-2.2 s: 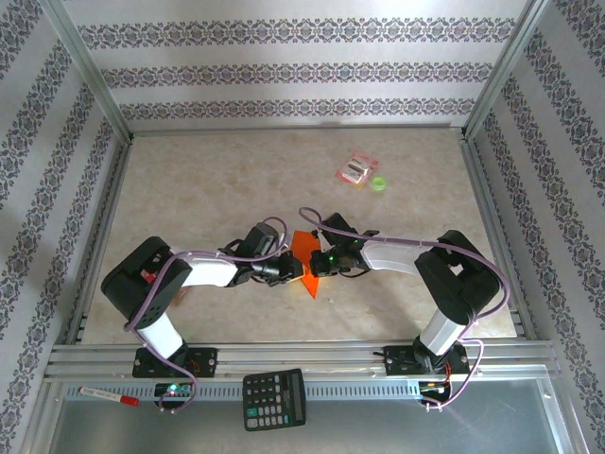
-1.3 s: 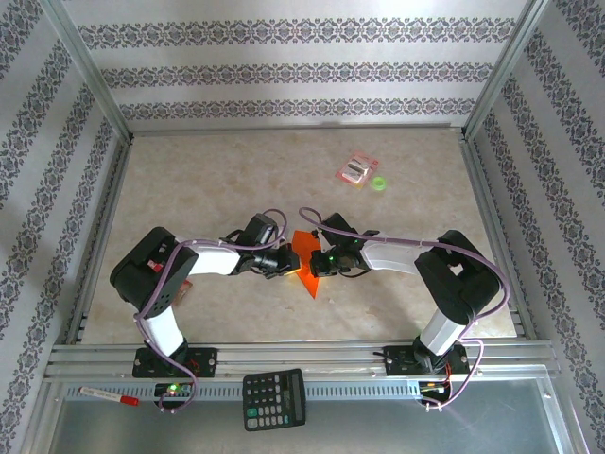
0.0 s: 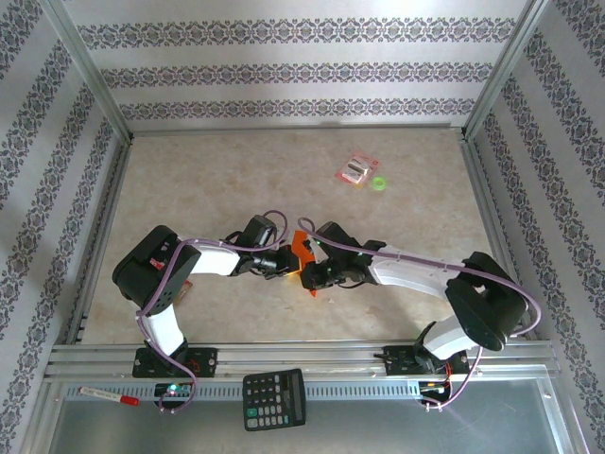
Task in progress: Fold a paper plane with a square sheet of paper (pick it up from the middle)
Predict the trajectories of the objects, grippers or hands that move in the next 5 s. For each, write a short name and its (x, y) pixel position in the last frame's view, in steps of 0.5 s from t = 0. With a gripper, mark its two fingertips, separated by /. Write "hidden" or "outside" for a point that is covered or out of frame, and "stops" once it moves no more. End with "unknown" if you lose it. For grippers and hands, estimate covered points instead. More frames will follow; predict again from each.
robot's left gripper: (300, 269)/(300, 269) (299, 269)/(300, 269) (299, 269)/(299, 269) (299, 269)/(299, 269) (299, 269)/(299, 269) (299, 269)/(299, 269) (299, 269)/(299, 269) (296, 269)/(298, 268) (300, 285)/(301, 285) (304, 283)/(305, 283) (307, 282)/(308, 282)
robot's right gripper: (304, 282)/(305, 281) (305, 291)/(305, 291) (306, 292)/(306, 292) (307, 293)/(307, 293) (313, 299)/(313, 299) (307, 289)/(307, 289) (307, 294)/(307, 294) stops

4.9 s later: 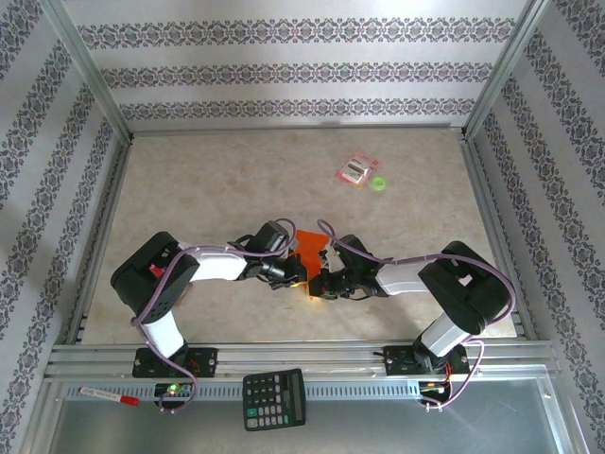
robot's left gripper: (308, 281)/(308, 281) (305, 278)/(306, 277) (305, 273)/(305, 273) (305, 274)/(305, 273) (305, 273)/(305, 273) (304, 272)/(304, 272) (296, 259)/(296, 259) (287, 243)/(288, 243) (269, 250)/(276, 246) (281, 264)/(293, 261) (289, 265)/(300, 261)
robot's right gripper: (308, 294)/(308, 294) (308, 294)/(308, 294) (313, 294)/(313, 294) (307, 284)/(307, 284) (307, 283)/(307, 283) (308, 285)/(308, 285) (308, 285)/(308, 285) (309, 285)/(309, 285) (319, 291)/(322, 291) (319, 273)/(322, 273) (324, 271)/(324, 271)

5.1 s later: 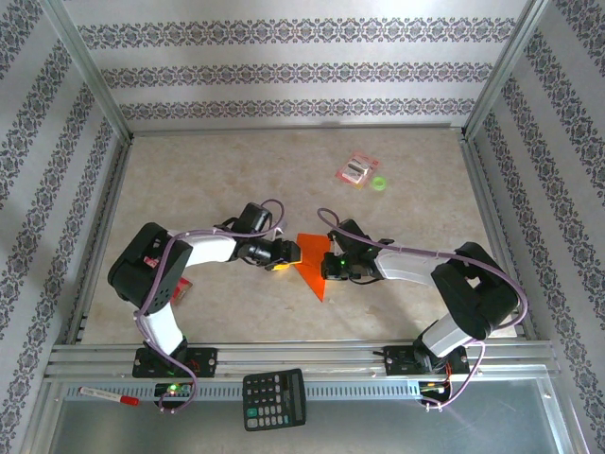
orange folded paper: (313, 261) (313, 261) (313, 260) (316, 259) (308, 265) (305, 264) (305, 262) (303, 264) (305, 266) (306, 269) (306, 271)
robot's left gripper: (290, 264)/(301, 261) (293, 266)/(303, 262) (295, 263)/(305, 259) (301, 260)/(302, 260) (297, 263)/(297, 262) (295, 264)/(295, 264) (296, 263)/(296, 263) (295, 265)/(295, 265) (295, 265)/(295, 265) (291, 267)/(296, 263) (283, 262)/(288, 258)
robot's right gripper: (324, 272)/(324, 272) (324, 272)/(324, 272) (324, 271)/(324, 271) (324, 270)/(327, 270) (305, 277)/(313, 273) (302, 286)/(314, 281) (299, 280)/(309, 275) (304, 281)/(311, 278) (307, 280)/(311, 278) (312, 279)/(312, 279) (318, 285)/(318, 285)

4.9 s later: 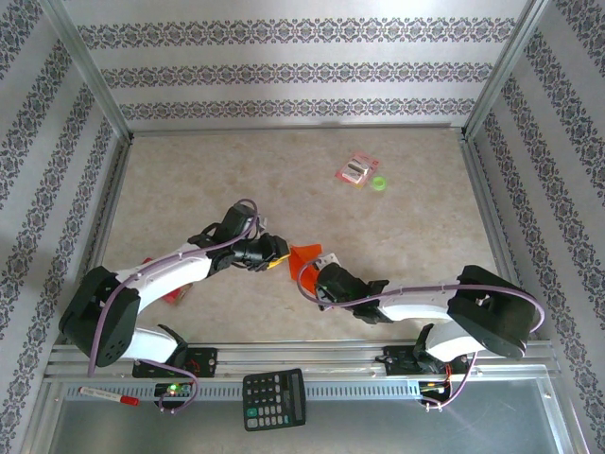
robot's left gripper: (283, 258)/(289, 254) (293, 275)/(294, 274) (293, 279)/(294, 279) (304, 269)/(304, 268) (309, 266)/(311, 265) (307, 265)/(309, 264) (309, 261)/(313, 259) (304, 262)/(308, 260) stops
robot's right gripper: (319, 284)/(319, 284) (313, 289)/(314, 289) (311, 287)/(311, 287) (311, 286)/(311, 286) (310, 286)/(310, 286) (310, 286)/(310, 286) (309, 285)/(309, 285) (308, 285)/(309, 285) (305, 285)/(309, 285) (314, 289)/(318, 290) (314, 293)/(314, 293)

